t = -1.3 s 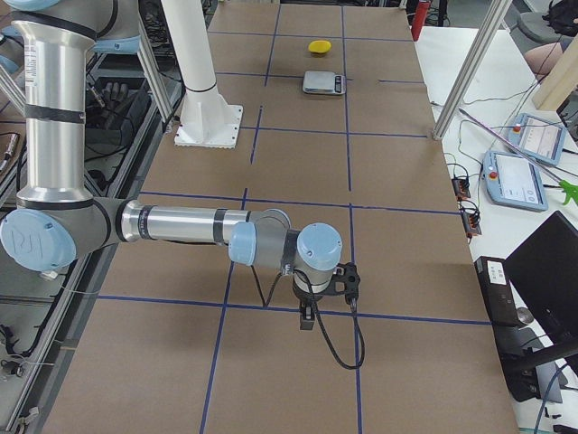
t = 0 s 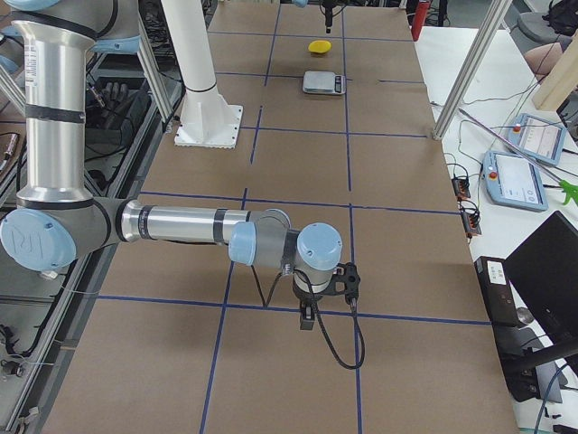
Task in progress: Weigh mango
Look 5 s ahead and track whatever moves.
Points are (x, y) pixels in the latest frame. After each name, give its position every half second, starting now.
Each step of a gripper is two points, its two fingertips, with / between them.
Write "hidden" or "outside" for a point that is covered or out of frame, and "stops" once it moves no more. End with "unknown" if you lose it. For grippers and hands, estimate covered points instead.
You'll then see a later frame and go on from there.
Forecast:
yellow mango: (320, 46) (320, 46) (320, 49) (321, 57) (323, 66) (323, 71) stops
right gripper: (328, 33)/(328, 29) (325, 43)/(325, 39) (323, 53)/(323, 48) (324, 62)/(324, 57) (326, 70)/(326, 65) (330, 66)/(330, 61) (336, 45)/(336, 40) (341, 27)/(341, 23) outside outside outside

